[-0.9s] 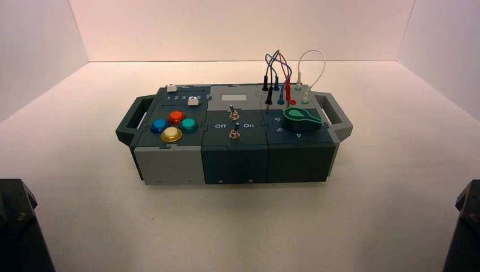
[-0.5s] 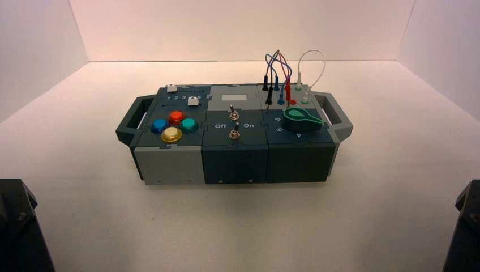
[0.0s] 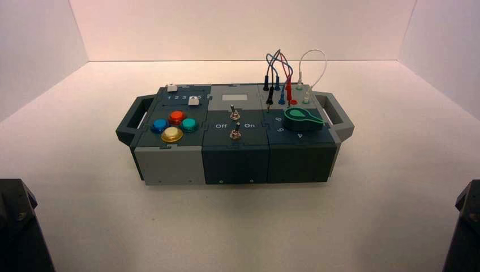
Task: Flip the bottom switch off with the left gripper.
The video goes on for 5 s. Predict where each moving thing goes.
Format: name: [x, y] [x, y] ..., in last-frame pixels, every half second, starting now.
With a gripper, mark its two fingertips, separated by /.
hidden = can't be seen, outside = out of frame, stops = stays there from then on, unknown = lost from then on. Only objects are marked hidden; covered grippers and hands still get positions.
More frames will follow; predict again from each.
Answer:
robot's left gripper: outside outside outside outside [70, 3]/[70, 3] [140, 32]/[141, 32] [180, 62]/[180, 62] [187, 68]/[187, 68] [207, 68]/[207, 68] [233, 80]/[233, 80] [259, 98]/[260, 98]
robot's right gripper: outside outside outside outside [437, 1]/[438, 1] [404, 26]/[405, 26] [382, 56]/[383, 56] [348, 76]/[349, 76] [332, 95]/[333, 95] [325, 106]/[325, 106] [322, 106]/[322, 106]

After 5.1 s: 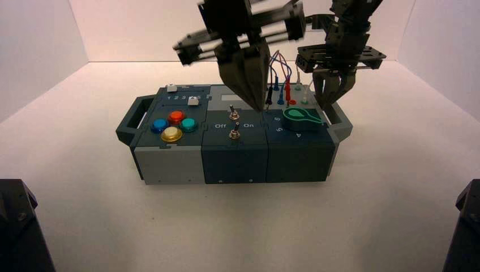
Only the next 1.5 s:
robot's left gripper: [263, 103]/[264, 103] [255, 120]/[255, 120] [244, 122]/[244, 122] [229, 112]/[229, 112]

